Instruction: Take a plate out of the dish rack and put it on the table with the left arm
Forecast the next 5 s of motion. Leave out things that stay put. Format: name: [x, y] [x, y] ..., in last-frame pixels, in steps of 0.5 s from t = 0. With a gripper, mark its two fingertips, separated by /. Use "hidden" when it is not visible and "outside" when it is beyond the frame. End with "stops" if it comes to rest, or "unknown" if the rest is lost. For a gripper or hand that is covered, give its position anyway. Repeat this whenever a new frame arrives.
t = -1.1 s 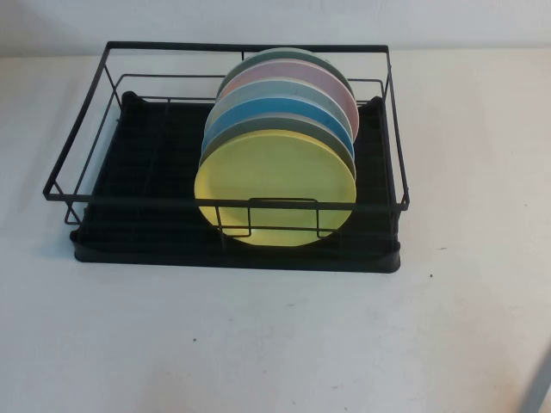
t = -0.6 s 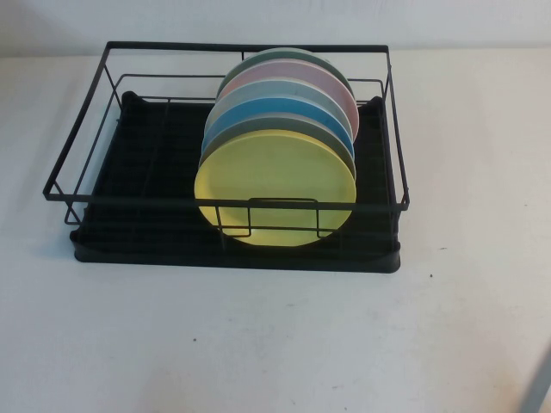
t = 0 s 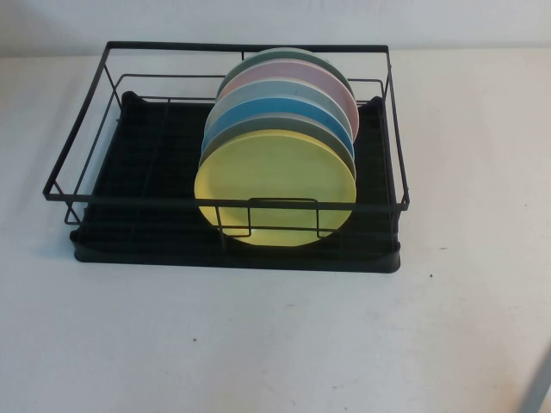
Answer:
yellow plate: [275, 188] [275, 188] [275, 188] [275, 188] [275, 188] [275, 188] [277, 188] [279, 188] [288, 121] [269, 173] [273, 260]
robot's left gripper: outside [3, 355]/[3, 355] [57, 232]/[57, 232] [146, 108]/[146, 108] [247, 117]/[258, 147] [265, 109]/[277, 146] [268, 128]/[277, 159] [278, 131]/[283, 150] [262, 54]/[263, 57] [195, 123]/[198, 124] [226, 325]/[229, 325]

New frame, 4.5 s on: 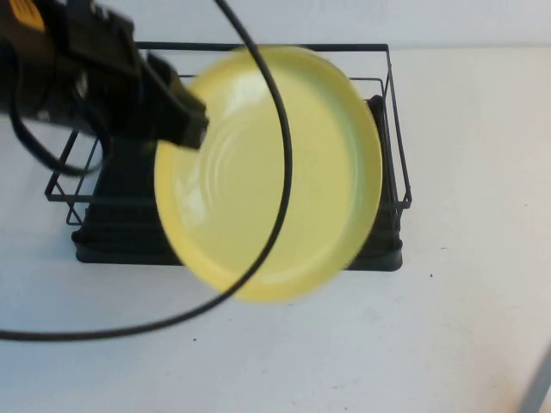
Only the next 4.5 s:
yellow plate: [269, 173] [273, 260] [277, 348] [285, 341] [292, 335] stops
robot's left gripper: [195, 123]/[198, 124] [226, 325]/[229, 325] [210, 349]/[212, 348] [236, 331]/[237, 330] [227, 323]/[234, 320] [185, 252]/[207, 249] [99, 205]/[99, 205] [127, 313]/[127, 313] [56, 329]/[56, 329] [2, 394]/[2, 394]

